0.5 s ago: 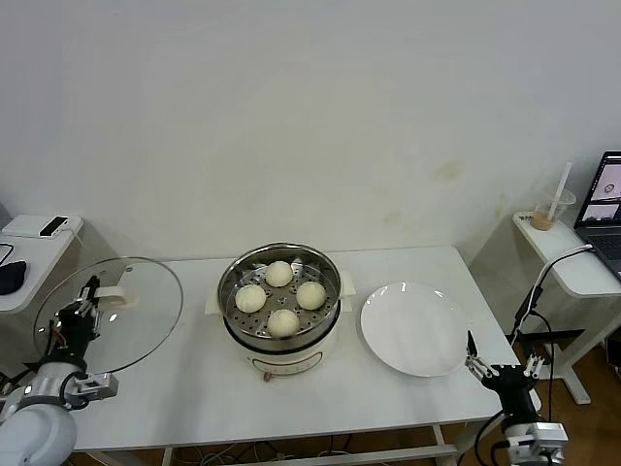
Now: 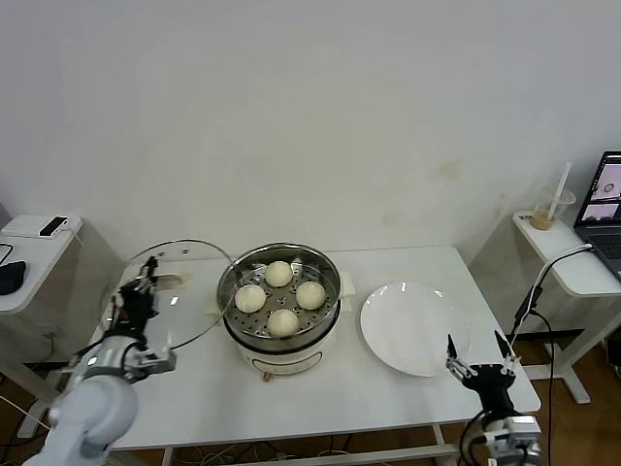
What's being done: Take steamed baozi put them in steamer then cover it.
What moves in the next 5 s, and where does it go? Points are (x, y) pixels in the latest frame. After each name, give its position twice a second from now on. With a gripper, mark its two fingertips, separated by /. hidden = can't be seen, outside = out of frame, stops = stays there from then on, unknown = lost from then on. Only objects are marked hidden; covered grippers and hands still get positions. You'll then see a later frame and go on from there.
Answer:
glass lid with cream handle: (170, 296) (208, 293) (247, 290) (278, 288) stops
robot's left gripper: (148, 258)/(150, 261) (213, 247)/(214, 250) (255, 244)/(256, 247) (269, 248)/(270, 251) (271, 253)/(272, 256) (271, 254)/(271, 257) (271, 253)/(272, 259) (267, 247)/(273, 270) (255, 253)/(268, 282) (186, 284)/(227, 303) (132, 352)/(181, 352)
robot's right gripper: (496, 332)/(452, 334) (463, 326)/(422, 331) (446, 329)/(406, 336) (443, 333)/(404, 339) (441, 333)/(402, 340) (438, 334)/(399, 341) (436, 334)/(397, 341) (434, 335)/(396, 343) (437, 339)/(399, 347) (434, 343)/(395, 353) (429, 357)/(391, 368)

